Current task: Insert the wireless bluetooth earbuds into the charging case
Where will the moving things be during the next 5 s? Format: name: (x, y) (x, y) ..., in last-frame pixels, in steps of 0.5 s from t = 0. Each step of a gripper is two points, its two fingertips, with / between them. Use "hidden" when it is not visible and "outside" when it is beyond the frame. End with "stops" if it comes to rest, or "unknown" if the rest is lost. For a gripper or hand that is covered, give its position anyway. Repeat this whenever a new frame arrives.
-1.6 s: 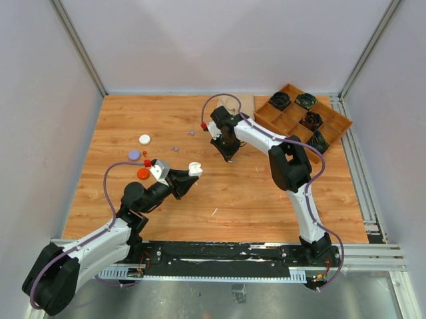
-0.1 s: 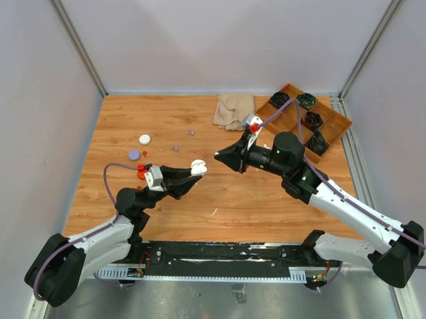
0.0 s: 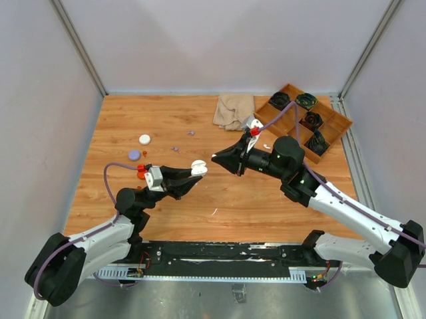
white earbud: (214, 156) (209, 160) (203, 163) (200, 165) (199, 165) (198, 167) (198, 168) (200, 170) stops
robot's right gripper: (212, 158)/(214, 155) (204, 165)/(205, 162) (200, 167)/(201, 164) (199, 167)/(200, 164) (198, 167)/(199, 165) (200, 168)/(203, 163) (208, 169)/(217, 158) (230, 158)/(245, 148) (253, 149)/(267, 143) (260, 144)/(271, 141) (263, 149)/(267, 147)

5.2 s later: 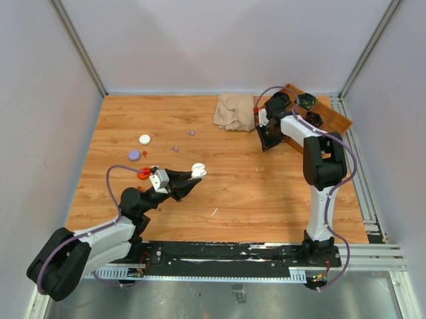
white earbud: hidden hidden (264, 149) (264, 150) (264, 150) (264, 150) (264, 153) (251, 153) hidden (215, 155) (202, 164)
robot's right gripper: (264, 150)/(266, 150) (263, 163)/(267, 162) (262, 148)/(268, 145) (261, 149)/(266, 147) (262, 149)/(266, 147) (261, 148)/(266, 146) (261, 151)/(264, 150) (249, 151)/(252, 149) (232, 148)/(235, 146) (213, 158)/(215, 155) (200, 165)/(202, 161)

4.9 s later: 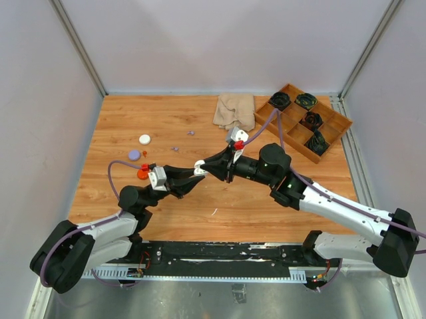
white charging case: (200, 167) (200, 167) (199, 167) (198, 167) (200, 167) (200, 166) (203, 168) (206, 171) (210, 177) (216, 184) (221, 190)
white earbud: (202, 163) (201, 164) (200, 164) (200, 164) (201, 165) (200, 168) (201, 170) (204, 174) hidden hidden hidden
robot's left gripper: (202, 170)/(204, 175) (201, 170)/(203, 175) (201, 168)/(203, 174) (201, 168)/(203, 174) (202, 169)/(204, 174) (201, 169)/(204, 174) (202, 170)/(204, 176) (207, 175)/(208, 180) (207, 172)/(209, 177) (209, 174)/(211, 177) (221, 195)/(224, 197)
robot's right gripper: (201, 165)/(203, 161) (198, 166)/(200, 162) (197, 168)/(199, 164) (197, 168)/(199, 164) (199, 169)/(201, 163) (200, 170)/(203, 163) (204, 181)/(211, 161) (210, 188)/(213, 160) (209, 194)/(209, 168) (217, 185)/(225, 160) (239, 175)/(259, 160)

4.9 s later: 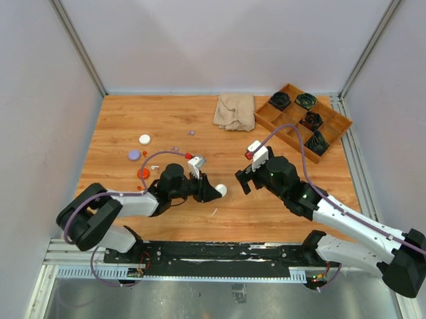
orange charging case: (143, 173) (143, 173) (143, 173) (143, 173) (143, 173) (143, 173) (144, 173) (148, 170) (170, 167) (197, 167) (214, 167)
robot's left gripper: (219, 193)/(222, 195) (225, 195)/(232, 197) (203, 185)/(219, 187) (156, 178)/(177, 170) (136, 176)/(154, 163) (134, 178)/(148, 166) (136, 176)/(146, 167) (139, 173)/(148, 165) (163, 165)/(172, 158) (192, 165)/(202, 160) (207, 165)/(217, 159)
robot's right gripper: (237, 176)/(256, 160) (243, 174)/(265, 161) (244, 174)/(266, 161) (244, 177)/(265, 164) (242, 178)/(263, 165) (241, 180)/(262, 167) (241, 181)/(261, 168) (239, 182)/(259, 168) (227, 184)/(245, 171) (215, 177)/(228, 167) (212, 173)/(220, 166)

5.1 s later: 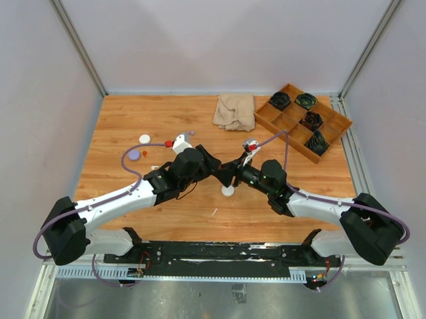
robot's left gripper: (209, 166)/(219, 160) (208, 164)/(219, 159) (199, 154)/(215, 153) (209, 152)/(217, 159) (215, 158)/(219, 165) (218, 164)/(220, 168) (218, 168)/(219, 170) (219, 168)/(220, 171) (222, 170)/(223, 174) (219, 165)/(224, 176) (217, 159)/(223, 172)
robot's right gripper: (212, 171)/(219, 166) (213, 168)/(217, 166) (221, 165)/(223, 163) (225, 165)/(226, 162) (223, 167)/(223, 163) (223, 167)/(223, 163) (224, 170)/(223, 164) (226, 174)/(225, 165) stops

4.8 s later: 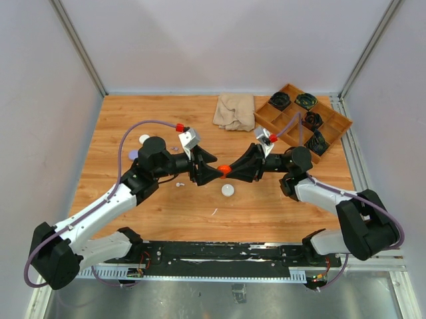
orange charging case: (224, 171) (224, 169) (225, 168) (229, 168) (232, 168) (231, 172) (230, 174) stops
robot's left gripper: (217, 160)/(223, 173) (214, 157)/(223, 169) (208, 151)/(218, 161) (187, 155)/(202, 157) (149, 175)/(164, 166) (133, 191)/(142, 182) (135, 191)/(142, 185) (145, 186)/(148, 184) (166, 183)/(171, 182) (160, 186)/(168, 185) (164, 177)/(172, 176)
robot's right gripper: (226, 174)/(225, 170) (226, 174)/(225, 169) (226, 175)/(226, 170) (231, 174)/(232, 169) (234, 176)/(236, 172) (231, 178)/(233, 173) (230, 180)/(232, 176) stops

